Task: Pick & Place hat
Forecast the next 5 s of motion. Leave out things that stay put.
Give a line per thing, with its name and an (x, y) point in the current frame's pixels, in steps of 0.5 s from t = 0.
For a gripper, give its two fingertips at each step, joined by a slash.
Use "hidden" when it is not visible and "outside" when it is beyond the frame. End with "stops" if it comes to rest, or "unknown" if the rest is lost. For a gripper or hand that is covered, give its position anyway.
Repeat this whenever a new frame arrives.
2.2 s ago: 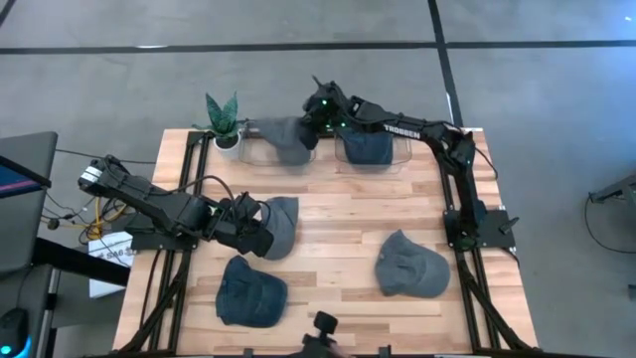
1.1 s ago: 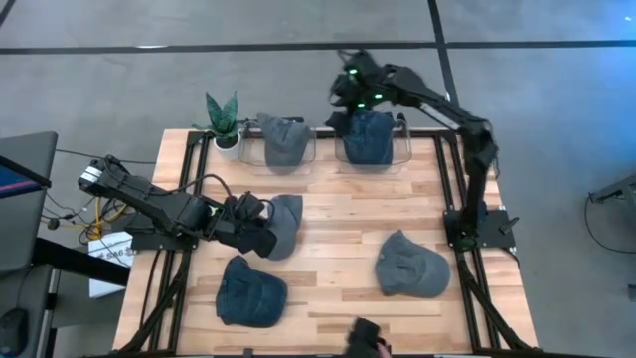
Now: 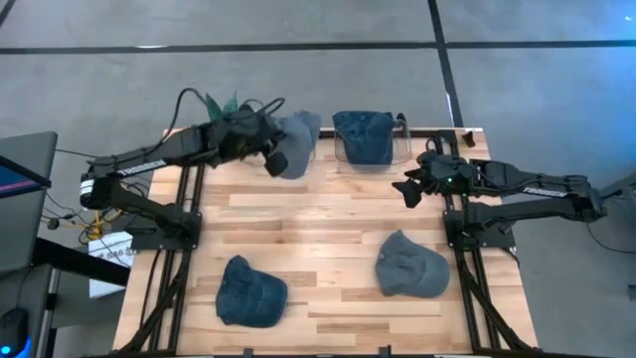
gray baseball cap: (295, 144) (287, 137) (288, 136) (285, 138) stops
robot's left gripper: (285, 133)/(285, 133) (275, 114)/(275, 114) (270, 124)/(270, 124) (260, 137)/(264, 141) (256, 130)/(266, 139) (272, 166)/(278, 170) (281, 225)/(281, 225) (257, 275)/(257, 275) (221, 321)/(221, 321) (225, 314)/(228, 316) (223, 308)/(230, 317)
robot's right gripper: (393, 184)/(404, 174) (381, 177)/(393, 168) (368, 179)/(380, 170) (366, 178)/(378, 169) (366, 178)/(377, 169) (367, 173)/(379, 165) (358, 188)/(365, 175) (331, 216)/(337, 200) (295, 261)/(299, 242) (310, 260)/(316, 241) (320, 260)/(325, 240)

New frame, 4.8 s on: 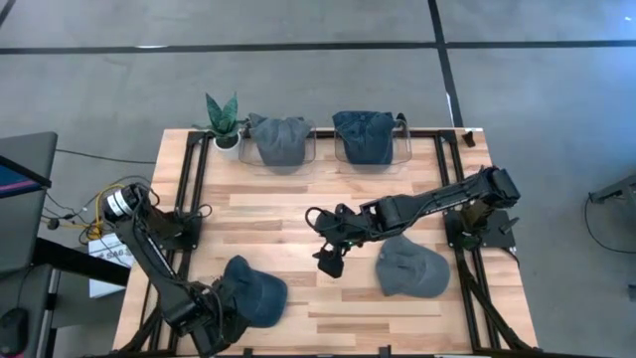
dark blue baseball cap: (249, 295) (249, 293) (267, 271) (292, 259) (328, 211) (376, 192) (383, 183) (387, 180) (389, 179) (403, 167) (417, 155)
robot's left gripper: (221, 308)/(229, 315) (233, 309)/(237, 314) (239, 278)/(239, 278) (270, 243)/(270, 243) (308, 199)/(308, 199) (353, 171)/(353, 171) (356, 161)/(356, 161) (361, 158)/(361, 158) (360, 159)/(360, 159) (358, 155)/(362, 162) (361, 162)/(371, 170)
robot's right gripper: (315, 256)/(321, 237) (331, 263)/(336, 242) (372, 259)/(381, 241) (375, 246)/(384, 231) (389, 227)/(396, 215) (405, 210)/(408, 202) (413, 199)/(415, 191) (402, 193)/(403, 181) (402, 188)/(400, 175) (402, 182)/(402, 181) (418, 164)/(418, 164)

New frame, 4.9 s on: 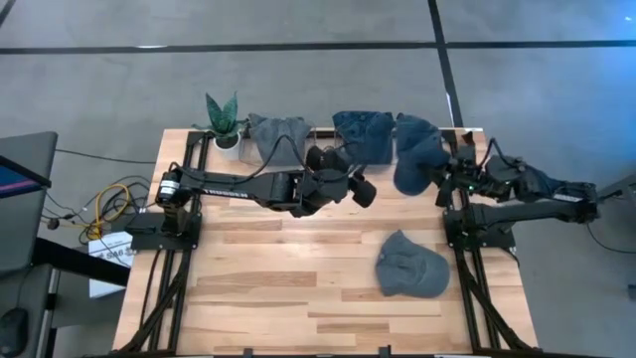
dark blue baseball cap: (418, 154) (413, 158) (384, 144) (361, 131) stops
robot's left gripper: (355, 155)/(366, 163) (370, 188)/(374, 193) (321, 176)/(323, 179) (297, 176)/(299, 179) (295, 172)/(297, 174) (296, 171)/(298, 173) (298, 175)/(299, 177) (297, 171)/(301, 178) (308, 178)/(315, 188) (355, 219)/(365, 226) (350, 226)/(362, 235)
robot's right gripper: (417, 165)/(417, 165) (418, 164)/(418, 163) (378, 153)/(378, 152) (362, 128)/(362, 128) (364, 133)/(365, 132) (371, 149)/(373, 145) (379, 140)/(386, 127) (397, 157)/(408, 145) (408, 194)/(416, 182) (418, 199)/(425, 185) (423, 233)/(425, 218)

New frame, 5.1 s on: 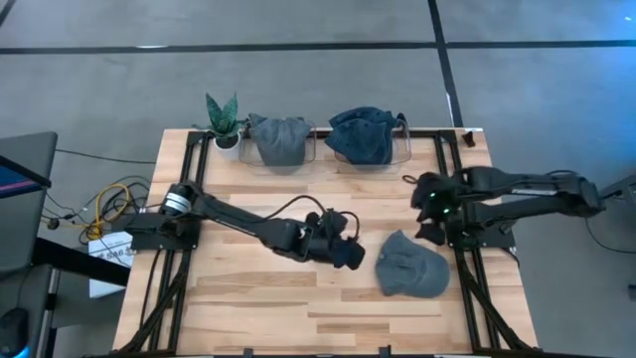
gray baseball cap: (410, 267) (410, 267) (406, 264) (389, 246) (338, 199) (290, 156) (271, 135) (274, 139) (276, 146) stops
robot's left gripper: (346, 228)/(358, 237) (342, 246)/(354, 256) (349, 250)/(360, 259) (353, 218)/(358, 225) (301, 190)/(301, 190) (266, 193)/(266, 193) (260, 195)/(260, 195) stops
robot's right gripper: (416, 237)/(417, 223) (405, 251)/(405, 236) (400, 253)/(400, 252) (393, 227)/(393, 226) (351, 176)/(351, 175) (300, 127)/(300, 126) (288, 119)/(288, 119) (298, 125)/(299, 125) (298, 142)/(298, 142) (293, 147)/(302, 146) (294, 129)/(308, 125)

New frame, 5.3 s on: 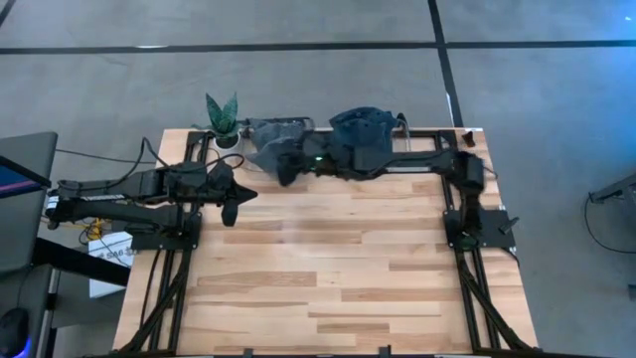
robot's left gripper: (258, 194)/(258, 194) (258, 193)/(258, 193) (257, 192)/(257, 192) (260, 191)/(260, 191) (255, 206)/(255, 206) (244, 205)/(244, 205) (246, 210)/(246, 210) stops
robot's right gripper: (280, 154)/(283, 152) (280, 144)/(280, 144) (287, 137)/(287, 137) (313, 172)/(313, 172) (328, 171)/(328, 171) (328, 171)/(328, 171) (328, 172)/(328, 172) (327, 173)/(327, 173) (327, 173)/(327, 173) (332, 186)/(332, 186) (363, 218)/(363, 218)

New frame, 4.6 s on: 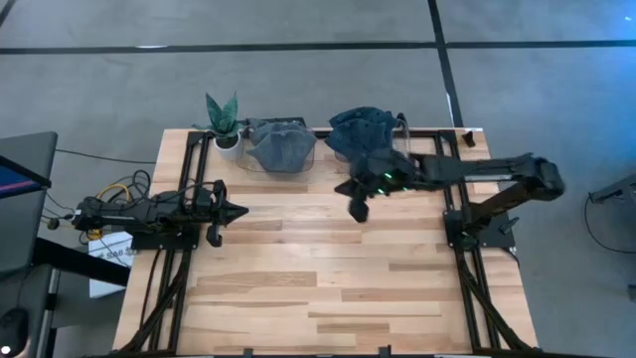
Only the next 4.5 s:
robot's right gripper: (334, 189)/(334, 189) (368, 222)/(368, 222) (383, 219)/(383, 219) (396, 215)/(396, 215) stops

